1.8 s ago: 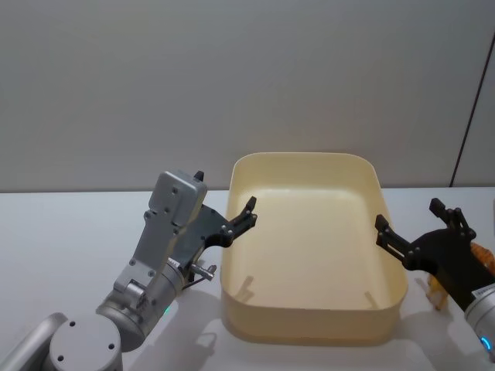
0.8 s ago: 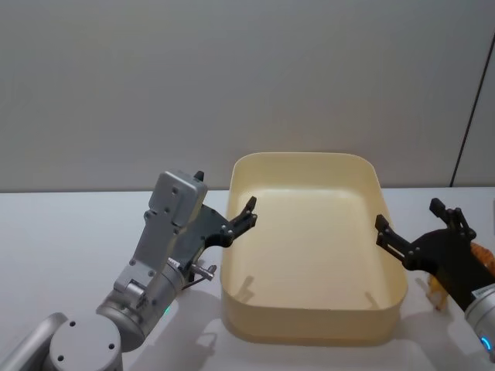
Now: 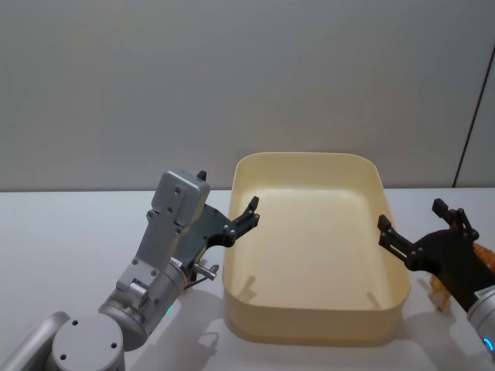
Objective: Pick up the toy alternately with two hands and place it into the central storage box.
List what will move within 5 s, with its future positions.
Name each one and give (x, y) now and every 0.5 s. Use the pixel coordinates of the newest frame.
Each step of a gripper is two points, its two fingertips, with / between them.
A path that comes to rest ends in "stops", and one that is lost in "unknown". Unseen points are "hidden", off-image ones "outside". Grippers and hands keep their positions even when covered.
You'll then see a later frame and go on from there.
yellow toy cow: (440, 274) (440, 274) (440, 274) (440, 274) (440, 274) (440, 274) (439, 273) (436, 270) (432, 268) (435, 254) (429, 208)
robot's right gripper: (379, 219)/(430, 203) (379, 219)/(430, 203) (379, 219)/(430, 203) (391, 223)/(443, 205) (426, 245)/(481, 229) (439, 262)/(493, 253) (425, 274)/(476, 266) (415, 277)/(459, 270) (422, 276)/(444, 272) (429, 263)/(447, 259) (423, 218)/(442, 213)

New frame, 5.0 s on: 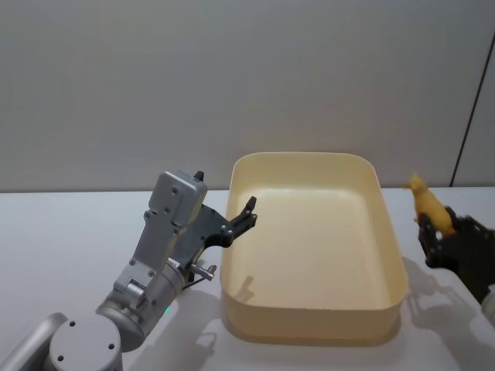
yellow toy cow: (429, 208) (396, 220) (362, 233) (349, 238) stops
orange toy tiger: (471, 252) hidden hidden hidden (471, 252) (471, 252) (471, 252) (471, 252) (471, 252) (469, 245) (455, 204)
robot's right gripper: (423, 218)/(442, 213) (374, 189)/(393, 180) (314, 196)/(350, 172) (338, 196)/(383, 170) (419, 209)/(471, 188) (477, 241)/outside (481, 251)/outside (468, 255)/outside (456, 256)/outside (461, 253)/(481, 248) (453, 220)/(468, 217)

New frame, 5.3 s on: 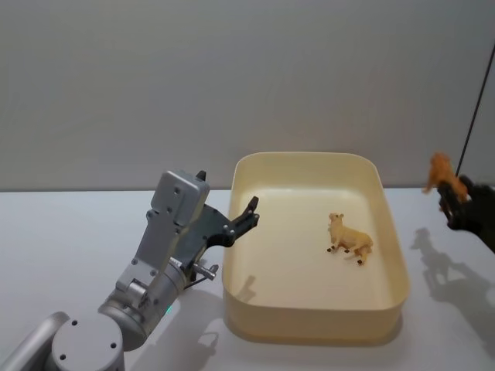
yellow toy cow: (349, 238) (349, 238) (350, 236) (351, 230) (348, 229) stops
orange toy tiger: (446, 180) (390, 204) (339, 242) (320, 299) stops
robot's left gripper: (199, 183)/(248, 208) (199, 183)/(248, 208) (199, 183)/(248, 208) (199, 183)/(248, 208) (191, 187)/(240, 211) (142, 219)/(195, 236) (134, 250)/(184, 269) (146, 259)/(188, 282) (138, 258)/(177, 281) (145, 254)/(180, 277) (155, 257)/(188, 282)
robot's right gripper: (440, 183)/(455, 180) (386, 167)/(400, 162) (339, 182)/(362, 172) (339, 183)/(381, 165) (372, 174)/(417, 158) (382, 171)/(428, 156) (385, 170)/(431, 156) stops

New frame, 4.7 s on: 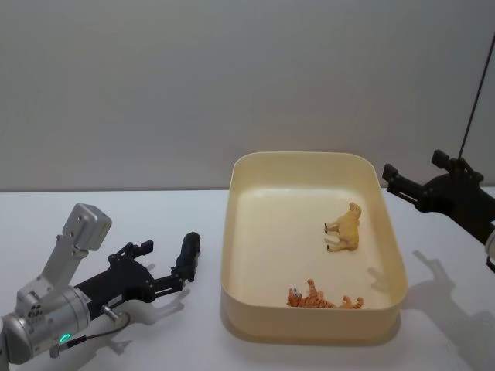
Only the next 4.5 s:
black toy animal: (187, 259) (187, 259) (187, 258) (188, 258) (188, 257) (170, 236) (167, 190) (203, 177) (239, 163) (261, 155)
robot's left gripper: (150, 253)/(183, 278) (158, 260)/(190, 285) (160, 265)/(189, 288) (167, 273)/(181, 284) (169, 276)/(177, 282) (155, 256)/(163, 262) (150, 212)/(159, 219) (180, 183)/(187, 191) (220, 174)/(225, 182) (249, 170)/(253, 178)

